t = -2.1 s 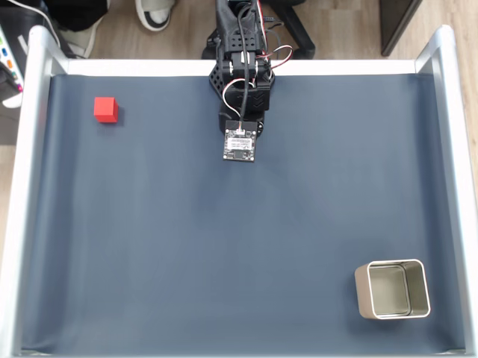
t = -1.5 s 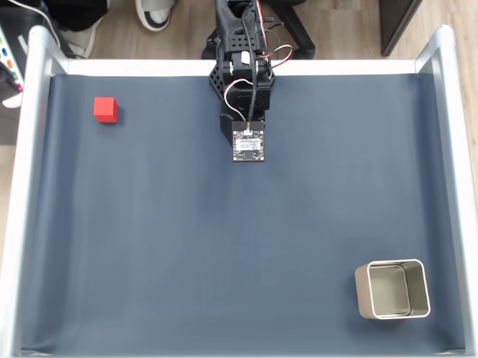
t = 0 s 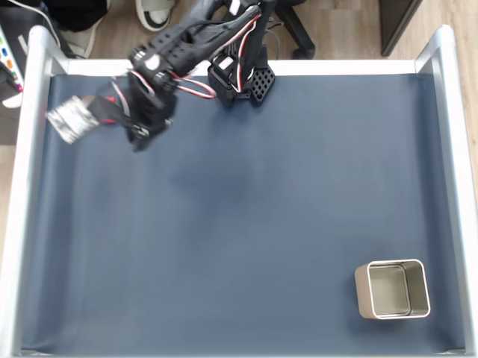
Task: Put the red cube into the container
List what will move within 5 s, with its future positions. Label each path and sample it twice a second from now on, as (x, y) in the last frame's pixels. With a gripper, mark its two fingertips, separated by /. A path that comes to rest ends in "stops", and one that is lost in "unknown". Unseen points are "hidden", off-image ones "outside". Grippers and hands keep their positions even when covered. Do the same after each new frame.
red cube: (106, 110) (106, 110) (106, 110) (106, 110) (106, 110) (106, 108) (105, 109) (103, 128) (150, 192) (236, 228) (330, 256)
gripper: (138, 146)/(138, 147) (102, 94)/(104, 109) (95, 90)/(97, 119) (96, 98)/(96, 127) (98, 101)/(97, 129) (100, 103)/(99, 122) (101, 104)/(100, 117) (98, 126)/(99, 138) (142, 198)/(152, 208) (242, 254)/(258, 257) (339, 271)/(356, 268)

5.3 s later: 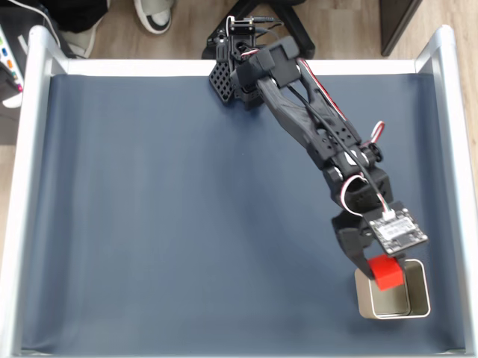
red cube: (386, 272) (401, 284) (404, 287) (403, 289) (401, 289) (391, 292) stops
gripper: (374, 276)/(391, 271) (390, 290)/(407, 285) (393, 290)/(410, 285) (392, 290)/(409, 286) (390, 291)/(409, 286) (388, 291)/(410, 284) (386, 290)/(409, 283) (380, 291)/(383, 290) (352, 275)/(352, 275) (279, 229)/(279, 229) (246, 191)/(246, 191)

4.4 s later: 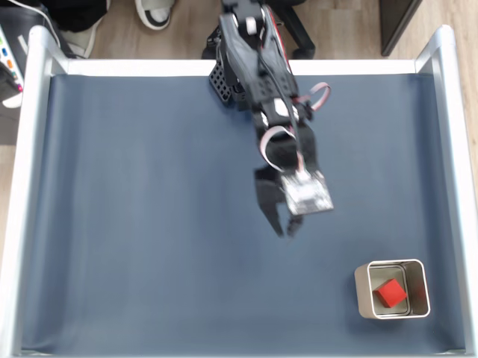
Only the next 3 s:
gripper: (292, 241)/(292, 241) (249, 195)/(249, 195) (243, 184)/(243, 184) (242, 169)/(242, 169) (241, 154)/(241, 154) stops

